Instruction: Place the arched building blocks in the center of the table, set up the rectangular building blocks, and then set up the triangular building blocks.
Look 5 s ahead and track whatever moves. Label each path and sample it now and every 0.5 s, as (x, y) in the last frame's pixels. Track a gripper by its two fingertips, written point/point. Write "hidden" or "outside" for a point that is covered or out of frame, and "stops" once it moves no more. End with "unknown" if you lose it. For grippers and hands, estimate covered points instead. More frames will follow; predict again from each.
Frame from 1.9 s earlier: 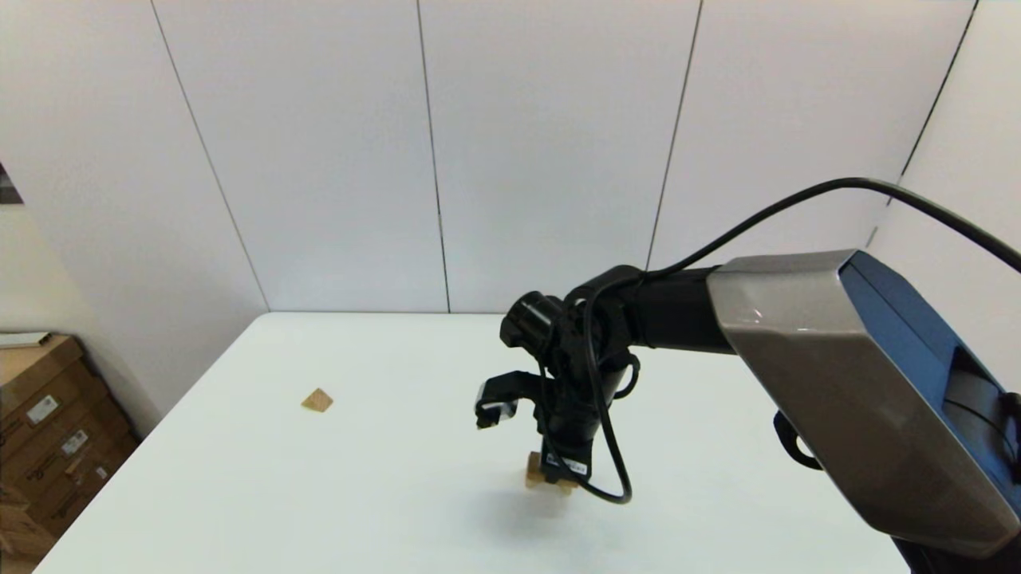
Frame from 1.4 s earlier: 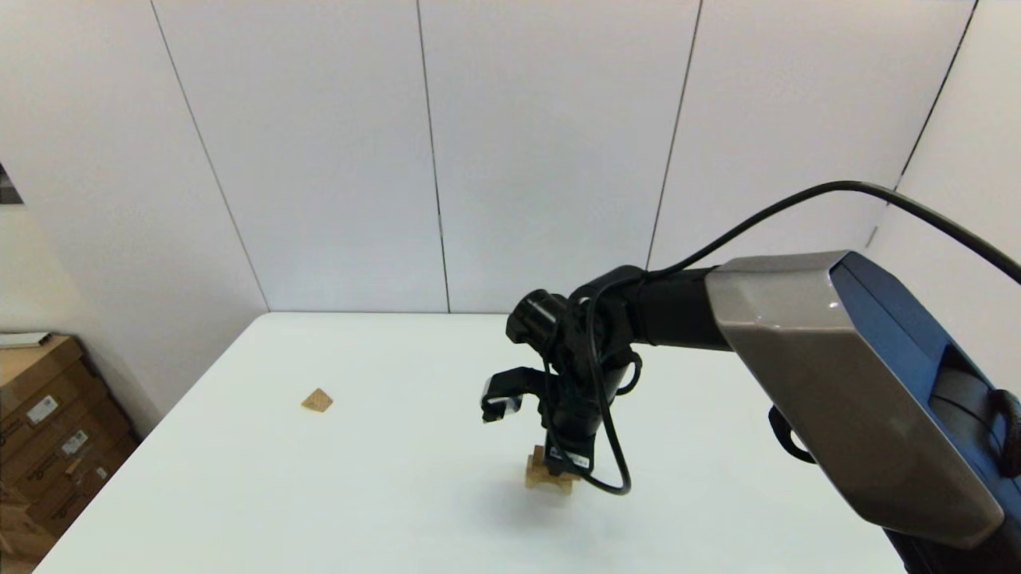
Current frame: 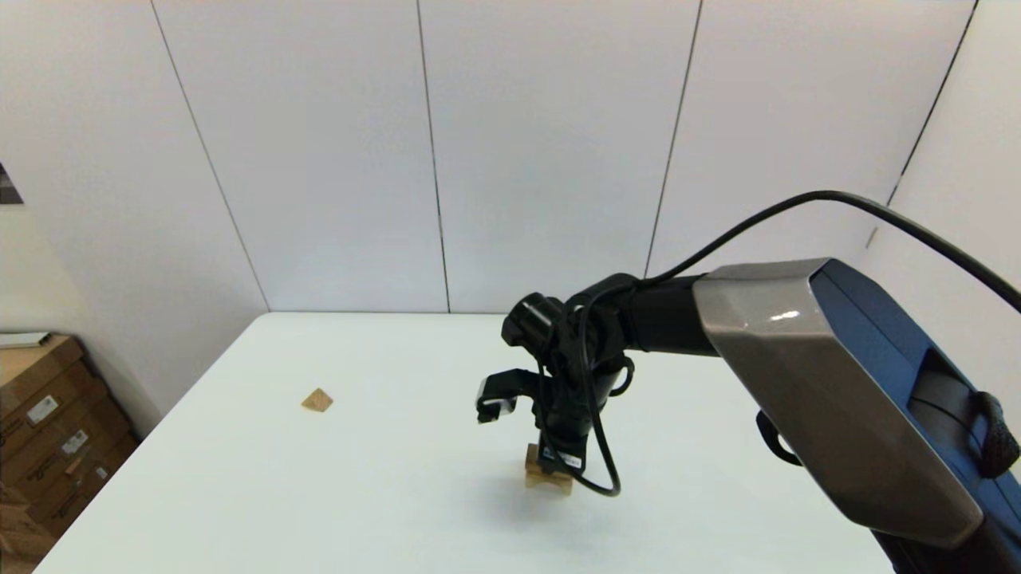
robot's right gripper: (548, 463)/(550, 447) (549, 463)/(551, 448) (549, 466)/(551, 451) (550, 466)/(552, 450) (548, 480)/(554, 436) (561, 450)/(571, 391) (720, 356)/(750, 291) (939, 482)/(1002, 404) outside outside outside

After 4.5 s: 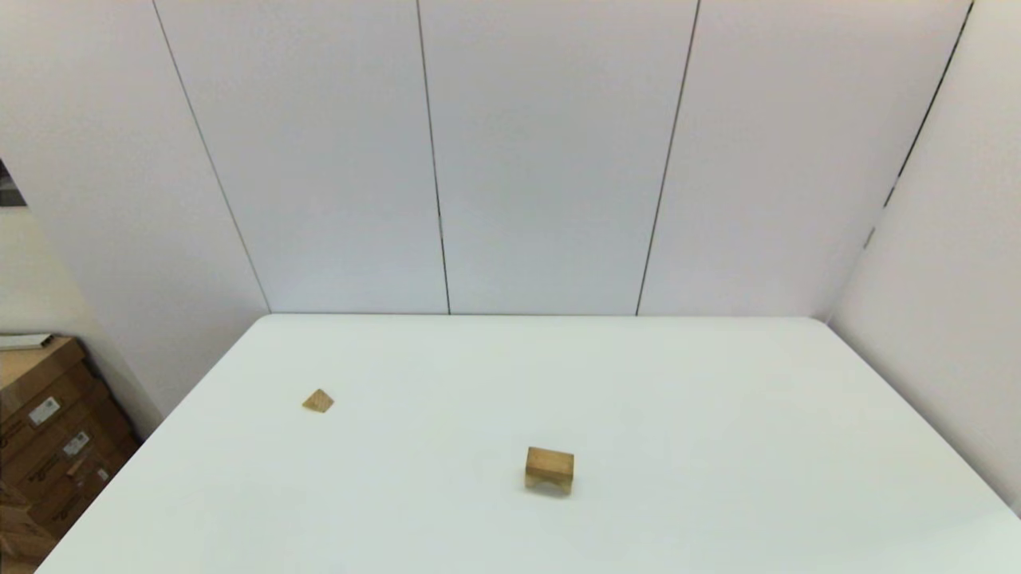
robot's left gripper: outside outside outside outside outside outside outside (37, 389)/(151, 402) (217, 332)/(293, 318) (261, 395)/(322, 359) (289, 403)/(339, 362)

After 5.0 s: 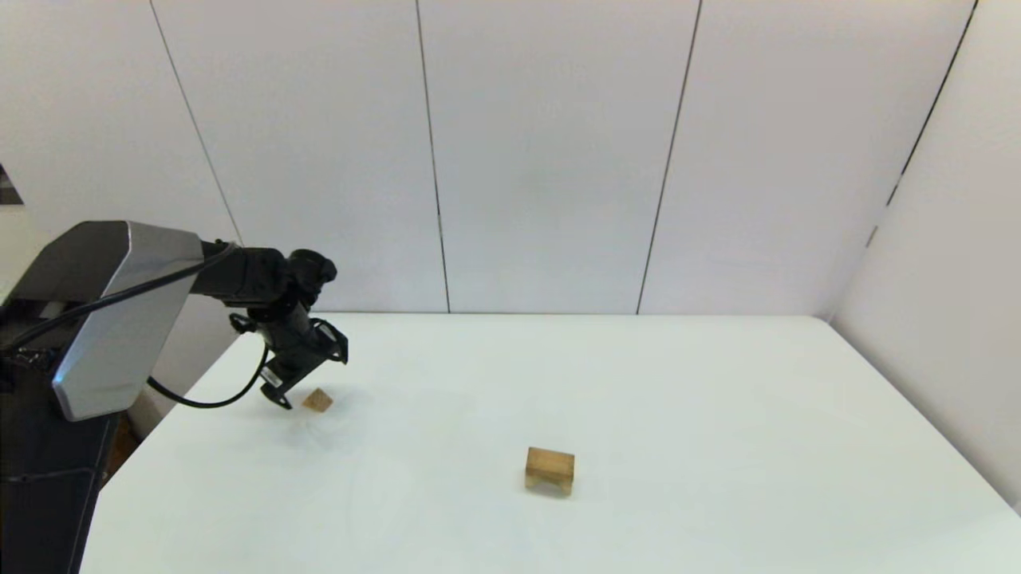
triangular wooden block: (317, 400) (317, 400) (317, 400) (320, 398) (328, 390) (339, 379) (350, 368) (386, 384) hidden hidden (507, 419)
robot's left gripper: (289, 403)/(339, 362) (293, 412)/(341, 371) (294, 414)/(341, 373) (310, 404)/(331, 385) (315, 402)/(324, 394) (306, 370)/(316, 362) (332, 367)/(347, 360) (379, 381)/(395, 382) (390, 380)/(398, 393) (421, 383)/(421, 399) (487, 404)/(485, 422)

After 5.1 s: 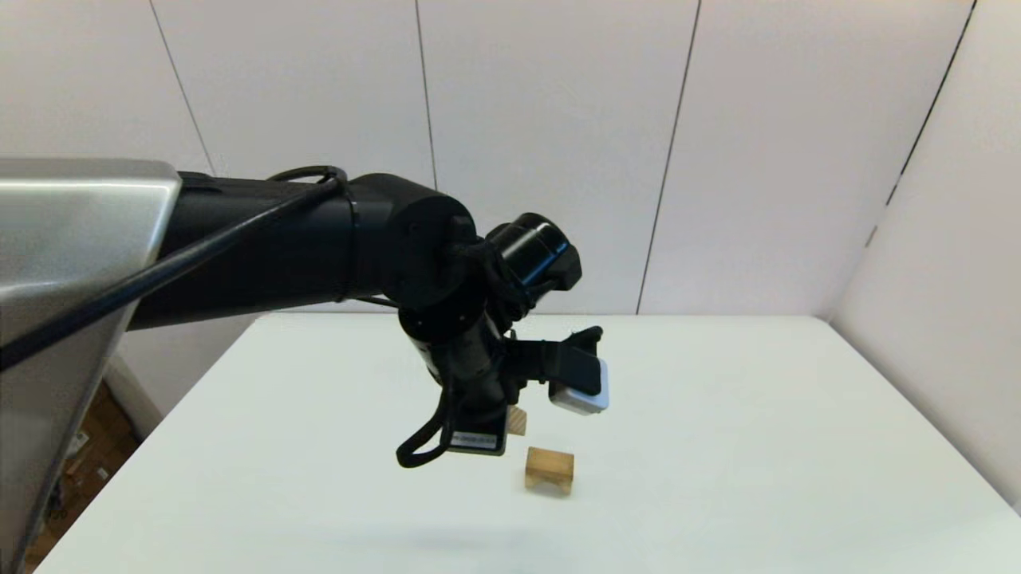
triangular wooden block: (507, 419) (528, 441) (548, 463) (546, 466) (550, 460) stops
robot's left gripper: (495, 406)/(493, 424) (547, 443)/(545, 461) (542, 458)/(541, 475) (535, 460)/(534, 476) (544, 448)/(544, 463) stops

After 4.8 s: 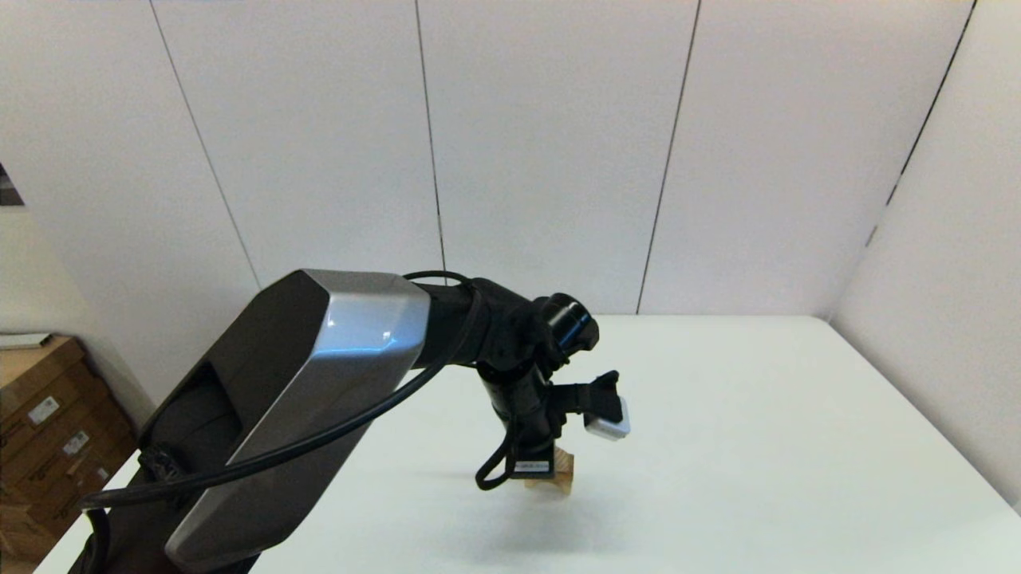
robot's left gripper: (544, 449)/(544, 464) (547, 448)/(548, 463) (548, 448)/(548, 462) (548, 448)/(548, 462) (547, 448)/(547, 462) (546, 447)/(546, 462) (546, 431)/(546, 478) (530, 374)/(539, 437) (346, 211)/(398, 271) outside/(63, 275) outside

